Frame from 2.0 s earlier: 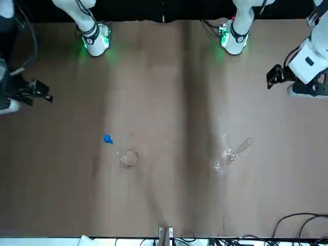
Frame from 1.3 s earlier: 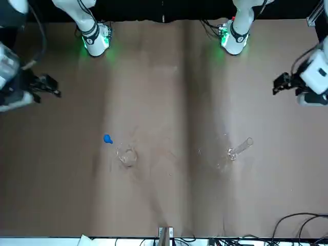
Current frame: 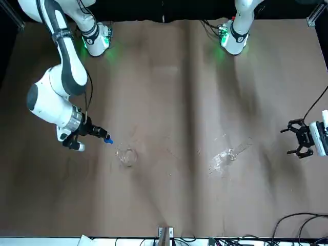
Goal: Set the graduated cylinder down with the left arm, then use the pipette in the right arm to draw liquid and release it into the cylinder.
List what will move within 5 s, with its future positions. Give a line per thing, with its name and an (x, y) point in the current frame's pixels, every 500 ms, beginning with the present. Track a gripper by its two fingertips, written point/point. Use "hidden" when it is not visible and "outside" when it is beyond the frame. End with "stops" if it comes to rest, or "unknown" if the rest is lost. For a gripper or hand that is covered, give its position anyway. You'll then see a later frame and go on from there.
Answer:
clear graduated cylinder: (240, 149) (240, 149) (240, 149) (240, 149) (240, 149) (240, 149) (240, 149) (240, 149) (240, 149) (239, 149) (223, 149)
right gripper: (281, 132)/(288, 153) (265, 139)/(270, 160) (256, 139)/(260, 160) (247, 139)/(250, 159) (238, 138)/(241, 159) (236, 141)/(238, 157) (233, 145)/(235, 155) (233, 145)/(234, 154) (234, 145)/(235, 154) (233, 146)/(234, 154) (218, 145)/(218, 154)

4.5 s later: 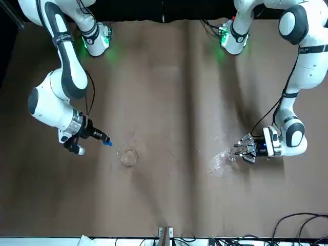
glass pipette with blue bulb: (118, 150) (117, 148) (116, 147) (115, 145) (112, 140) (110, 136) (112, 130) (115, 124) (122, 117) (132, 110) (139, 108)
clear graduated cylinder: (240, 149) (224, 149) (208, 149) (190, 147) (174, 140) (166, 135) stops
left gripper: (108, 139)/(109, 141) (106, 137)/(107, 139) (105, 135)/(105, 137) (103, 132)/(103, 134) (99, 127)/(100, 130) (97, 123)/(98, 125) (100, 117)/(101, 119) (102, 110)/(103, 112) (110, 102)/(111, 104) (120, 95)/(120, 97) (126, 92)/(127, 94)
right gripper: (234, 146)/(235, 154) (219, 145)/(219, 154) (203, 145)/(203, 154) (186, 142)/(185, 151) (170, 136)/(170, 145) (163, 132)/(162, 142) (165, 131)/(164, 145) (166, 130)/(165, 149) (175, 137)/(176, 158) (195, 143)/(197, 165) (215, 136)/(216, 155)

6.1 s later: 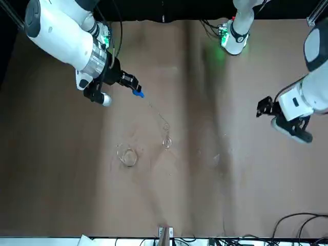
glass pipette with blue bulb: (151, 107) (150, 109) (149, 110) (152, 110) (152, 110) (152, 112) stops
left gripper: (139, 89)/(138, 91) (139, 91)/(138, 93) (138, 93)/(137, 95) (141, 91)/(140, 94) (142, 92)/(141, 95) (142, 94)/(140, 96) stops
right gripper: (258, 105)/(257, 116) (264, 95)/(263, 106) (269, 85)/(270, 97) (272, 85)/(273, 96) (270, 84)/(271, 96) (266, 83)/(266, 94) stops

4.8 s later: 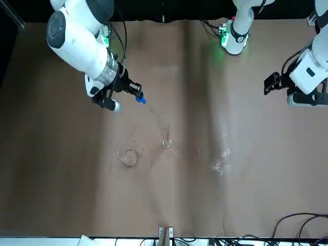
glass pipette with blue bulb: (153, 113) (153, 113) (152, 113) (151, 114) (149, 114) (143, 114) (129, 123) (117, 134) (119, 140) (121, 147) (121, 150)
left gripper: (141, 95)/(141, 97) (141, 95)/(141, 97) (141, 95)/(140, 97) (140, 96)/(139, 98) (138, 95)/(138, 97) (133, 95)/(133, 97) (120, 105)/(119, 107) (107, 116)/(106, 118) (111, 126)/(109, 128) (115, 136)/(113, 138) (118, 142)/(116, 143)

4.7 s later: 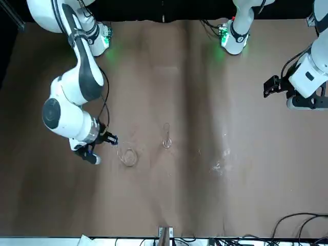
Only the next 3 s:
left gripper: (117, 141)/(115, 143) (119, 142)/(117, 143) (121, 143)/(116, 143) (124, 145)/(115, 142) (121, 141)/(112, 139) (108, 135)/(101, 134) (96, 133)/(91, 131)

